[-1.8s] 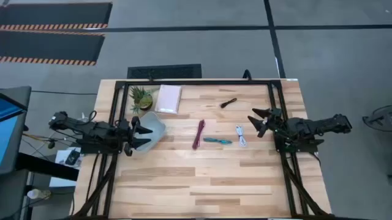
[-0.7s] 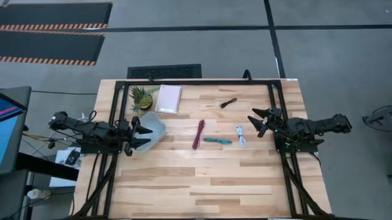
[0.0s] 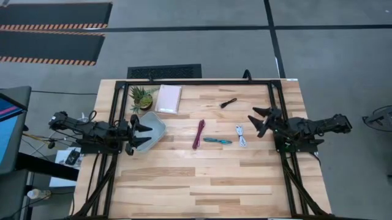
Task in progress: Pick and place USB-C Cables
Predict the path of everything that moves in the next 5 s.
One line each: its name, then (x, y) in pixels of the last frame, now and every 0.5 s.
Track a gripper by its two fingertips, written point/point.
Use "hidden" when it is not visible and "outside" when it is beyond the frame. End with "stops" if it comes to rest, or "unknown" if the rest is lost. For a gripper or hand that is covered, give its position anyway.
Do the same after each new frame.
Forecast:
white coiled cable: (241, 136) (241, 136) (241, 136) (241, 136) (241, 136) (241, 136) (241, 136) (241, 135) (238, 127) (225, 119) (205, 120)
robot's left gripper: (152, 130)/(151, 138) (152, 131)/(151, 139) (152, 129)/(151, 135) (144, 118)/(142, 125) (143, 114)/(144, 119) (147, 116)/(149, 122) (147, 116)/(149, 121) (147, 116)/(149, 121) (147, 115)/(149, 121) (147, 114)/(147, 120) (152, 113)/(152, 120)
robot's right gripper: (248, 116)/(253, 108) (248, 114)/(252, 109) (243, 127)/(245, 121) (240, 115)/(247, 110) (249, 120)/(260, 116) (240, 133)/(251, 128) (238, 137)/(248, 133) (240, 138)/(247, 134) (238, 132)/(239, 132) (216, 111)/(216, 111) (198, 108)/(198, 108)

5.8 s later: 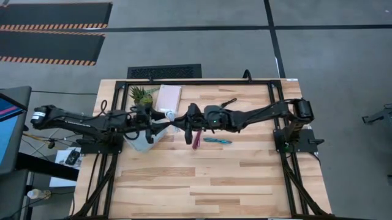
white coiled cable: (173, 122) (173, 123) (172, 122) (172, 121) (165, 117) (151, 119) hidden hidden hidden hidden (145, 135)
robot's left gripper: (170, 115)/(171, 123) (171, 115)/(172, 123) (172, 116)/(172, 118) (172, 116)/(172, 117) (165, 112)/(165, 112) (151, 116)/(151, 116) (146, 124)/(146, 124) (146, 128)/(146, 128) (147, 131)/(147, 131) (147, 132)/(147, 133) (148, 131)/(150, 134)
robot's right gripper: (170, 123)/(170, 122) (170, 125)/(170, 124) (170, 125)/(170, 123) (170, 125)/(172, 120) (174, 122)/(177, 114) (205, 107)/(209, 99) (225, 110)/(230, 103) (221, 113)/(227, 107) stops

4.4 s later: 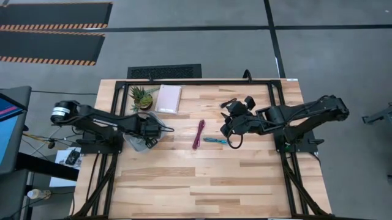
black coiled cable: (228, 103) (228, 103) (228, 103) (228, 103) hidden hidden (228, 103) (228, 103) (219, 98) (197, 90) (177, 108)
robot's left gripper: (147, 132)/(147, 132) (149, 132)/(150, 134) (145, 128)/(150, 136) (147, 125)/(152, 133) (148, 124)/(153, 133) (151, 120)/(157, 129) (152, 119)/(158, 127) (152, 115)/(158, 123) (153, 112)/(160, 120) (166, 108)/(168, 117) (166, 113)/(166, 124)
robot's right gripper: (221, 113)/(226, 107) (221, 114)/(226, 108) (221, 118)/(227, 110) (224, 133)/(228, 125) (219, 137)/(221, 129) (220, 118)/(222, 110) (227, 108)/(228, 100) (231, 107)/(232, 101) (225, 99)/(225, 99) (199, 86)/(199, 86) (175, 111)/(175, 110)

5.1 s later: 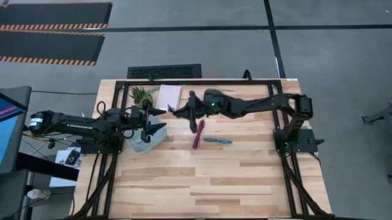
black coiled cable: (173, 112) (170, 117) (170, 117) (170, 117) (169, 117) (167, 117) (164, 117) hidden hidden hidden hidden
robot's left gripper: (166, 112)/(166, 123) (167, 113)/(167, 124) (170, 113)/(170, 124) (173, 112)/(172, 123) (173, 114)/(173, 116) (173, 113)/(173, 114) (166, 115)/(166, 115) (158, 126)/(158, 126) (153, 133)/(153, 133) (150, 138)/(151, 139) (150, 137)/(151, 140)
robot's right gripper: (173, 115)/(173, 114) (170, 119)/(170, 118) (170, 120)/(170, 120) (170, 121)/(170, 120) (170, 121)/(170, 120) (172, 123)/(172, 116) (193, 115)/(194, 105) (196, 115)/(197, 106) (198, 117)/(200, 108) stops

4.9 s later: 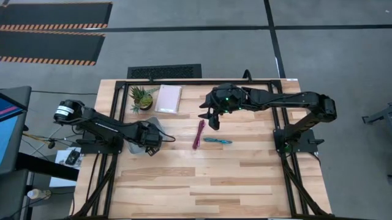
teal coiled cable: (217, 141) (217, 141) (217, 141) (217, 141) (217, 141) (217, 140) (201, 125) (192, 115) (181, 121) stops
robot's left gripper: (149, 138)/(150, 140) (148, 133)/(153, 140) (156, 128)/(161, 136) (167, 123)/(172, 133) (160, 113)/(165, 124) (157, 111)/(163, 121) (160, 106)/(165, 117) (159, 108)/(160, 121) (174, 111)/(174, 123) (176, 112)/(175, 123) (181, 115)/(180, 123)
robot's right gripper: (198, 117)/(200, 108) (204, 121)/(206, 112) (218, 135)/(220, 126) (216, 139)/(218, 129) (216, 143)/(217, 134) (219, 138)/(220, 136) (200, 126)/(200, 126) (190, 115)/(190, 115) (180, 122)/(180, 121) stops

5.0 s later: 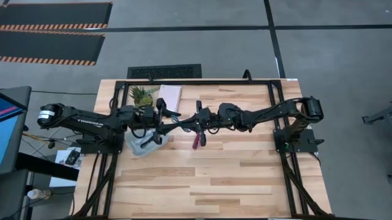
teal coiled cable: (181, 123) (180, 121) (176, 119) (170, 117) hidden hidden hidden hidden (148, 142) stops
robot's left gripper: (181, 115)/(180, 123) (181, 118)/(181, 118) (181, 115)/(181, 115) (163, 121)/(163, 121) (152, 139)/(152, 139) (149, 140)/(149, 140) (149, 140)/(149, 140) (149, 138)/(150, 138) (150, 135)/(154, 141) (158, 131)/(161, 138) (159, 128)/(163, 136)
robot's right gripper: (179, 125)/(179, 124) (179, 124)/(179, 122) (184, 126)/(184, 116) (198, 123)/(199, 112) (197, 124)/(198, 114) (197, 125)/(198, 115) (197, 125)/(198, 115) (197, 125)/(198, 115) (199, 127)/(201, 117) (197, 138)/(199, 130) (200, 142)/(197, 133)

